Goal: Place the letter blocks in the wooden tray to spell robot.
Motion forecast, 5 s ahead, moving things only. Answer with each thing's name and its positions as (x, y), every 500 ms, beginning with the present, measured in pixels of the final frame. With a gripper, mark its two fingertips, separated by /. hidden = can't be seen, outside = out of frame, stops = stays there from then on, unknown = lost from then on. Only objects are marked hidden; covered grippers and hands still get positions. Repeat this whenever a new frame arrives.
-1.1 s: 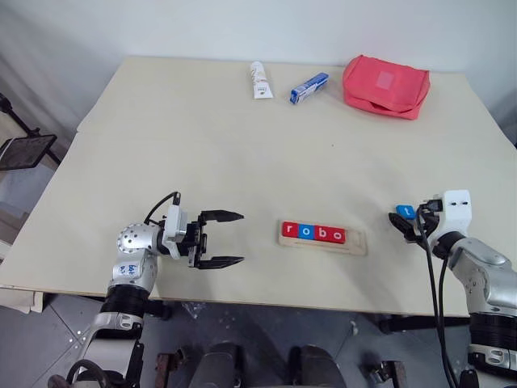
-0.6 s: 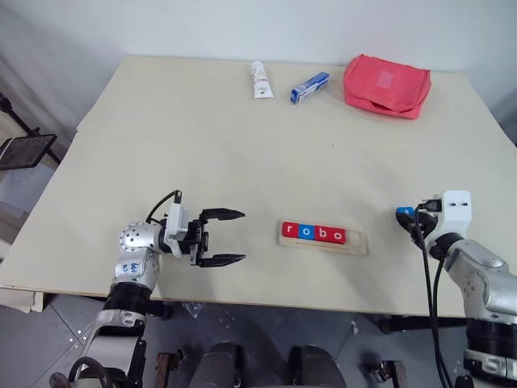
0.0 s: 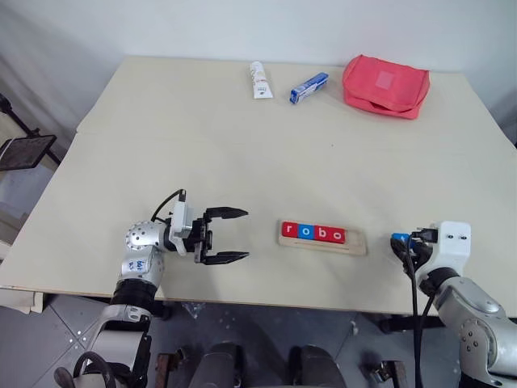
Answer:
blue letter t block: (401, 240) (399, 242) (400, 243) (400, 243) (400, 243) (396, 240) (377, 232) (358, 235) (353, 236) stops
left gripper: (248, 213)/(250, 254) (247, 216)/(249, 257) (246, 220)/(248, 262) (246, 225)/(246, 268) (244, 224)/(246, 266) (247, 219)/(249, 261) stops
right gripper: (391, 239)/(409, 240) (391, 248)/(405, 239) (394, 256)/(402, 235) (397, 265)/(399, 231) (397, 261)/(396, 231) (394, 248)/(394, 232) (375, 241)/(377, 225) (355, 245)/(358, 228) (352, 250)/(354, 222) (348, 242)/(350, 219) (342, 224)/(343, 220)

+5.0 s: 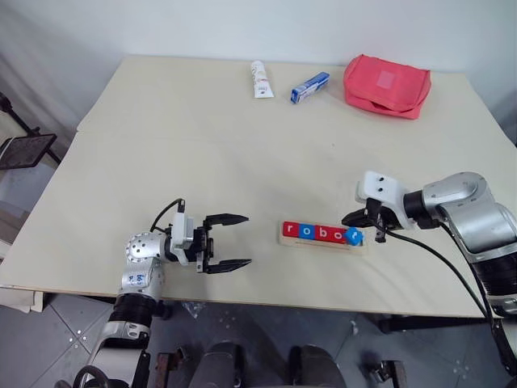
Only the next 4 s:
left gripper: (249, 219)/(252, 260) (249, 219)/(252, 260) (250, 219)/(253, 260) (250, 219)/(253, 260) (249, 219)/(252, 260) (250, 217)/(254, 259) (250, 217)/(254, 259) (249, 217)/(252, 258) (228, 204)/(234, 242)
right gripper: (342, 223)/(343, 220) (348, 235)/(349, 231) (354, 249)/(355, 245) (359, 256)/(360, 253) (354, 250)/(355, 247) (351, 248)/(353, 244) (364, 250)/(366, 246) (363, 250)/(364, 245) (399, 271)/(403, 242)

